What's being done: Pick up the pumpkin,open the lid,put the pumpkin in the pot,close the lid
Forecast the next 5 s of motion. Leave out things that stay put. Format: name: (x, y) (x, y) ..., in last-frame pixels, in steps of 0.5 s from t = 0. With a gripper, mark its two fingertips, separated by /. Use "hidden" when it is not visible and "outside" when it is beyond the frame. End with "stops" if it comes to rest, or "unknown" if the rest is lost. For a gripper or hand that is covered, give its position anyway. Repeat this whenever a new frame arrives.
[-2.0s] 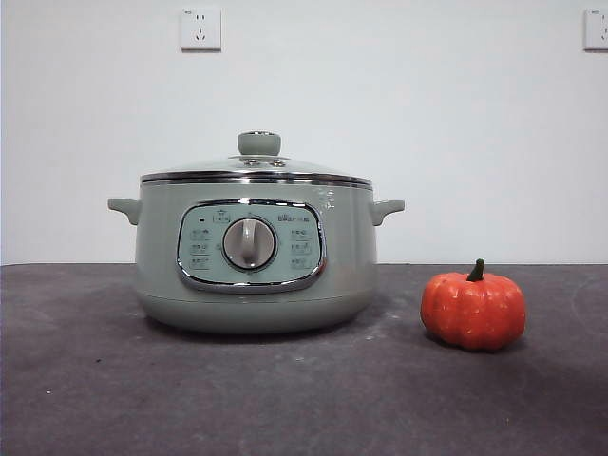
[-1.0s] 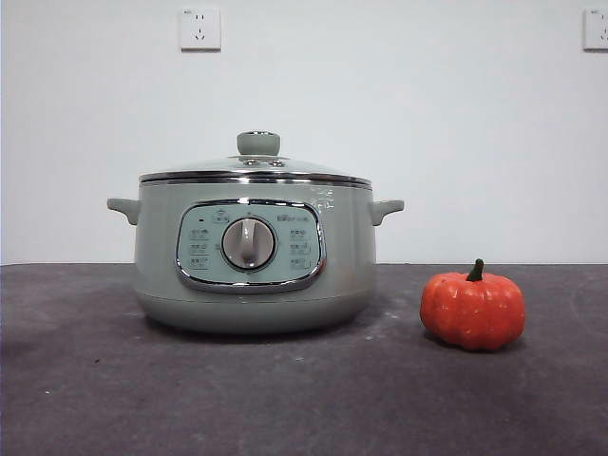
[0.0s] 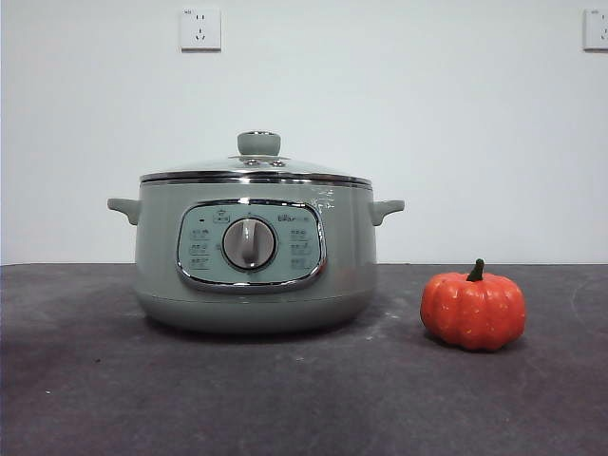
orange pumpkin: (473, 310) (473, 310) (473, 310) (473, 310) (473, 310) (478, 304) (504, 148) (546, 44) (557, 16) (557, 16) (537, 17)
glass pot lid with knob: (257, 165) (257, 165) (257, 165) (257, 165) (257, 165) (257, 165) (257, 165) (257, 165) (257, 165) (257, 165) (236, 130)
left gripper: outside outside outside outside outside outside outside (233, 130)/(287, 105) (233, 150)/(288, 134) (240, 155)/(279, 148) (241, 155)/(276, 149)
right gripper: outside outside outside (459, 164)/(541, 194) (430, 292)/(518, 292) (444, 302)/(526, 297) (454, 178)/(538, 181) outside outside outside outside

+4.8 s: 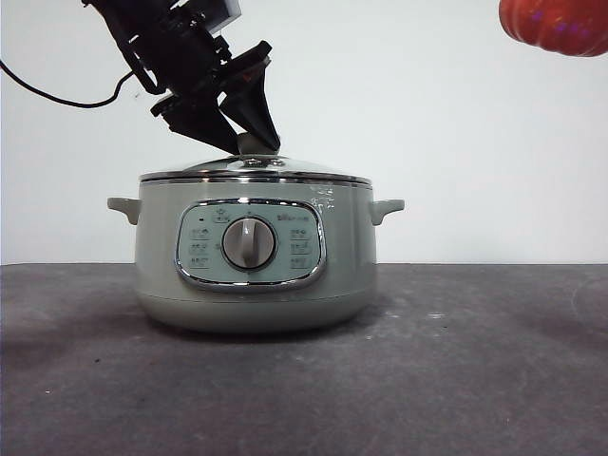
orange pumpkin: (557, 16) (502, 19) (396, 59) (276, 123) hidden hidden hidden hidden hidden hidden hidden
glass pot lid with knob: (257, 165) (201, 68) (166, 6) hidden hidden hidden (180, 36) (221, 104) (250, 153) (257, 164) (257, 165)
left gripper: (241, 155)/(276, 149) outside outside outside outside outside outside (207, 75)/(247, 72) (236, 134)/(272, 130) (244, 153)/(279, 147) (242, 155)/(277, 149)
right gripper: outside outside (357, 41)/(434, 73) (245, 161)/(308, 180) (235, 239)/(305, 250) (228, 238)/(307, 249) outside outside outside outside outside

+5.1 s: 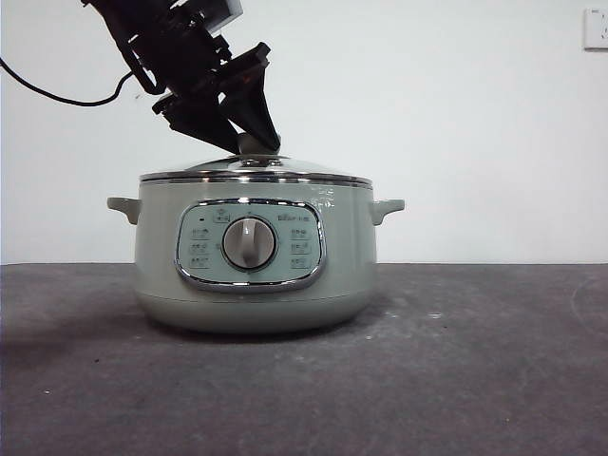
left gripper: (242, 155)/(277, 149) (236, 135)/(283, 122) (232, 123)/(286, 105) outside outside outside outside outside outside outside outside

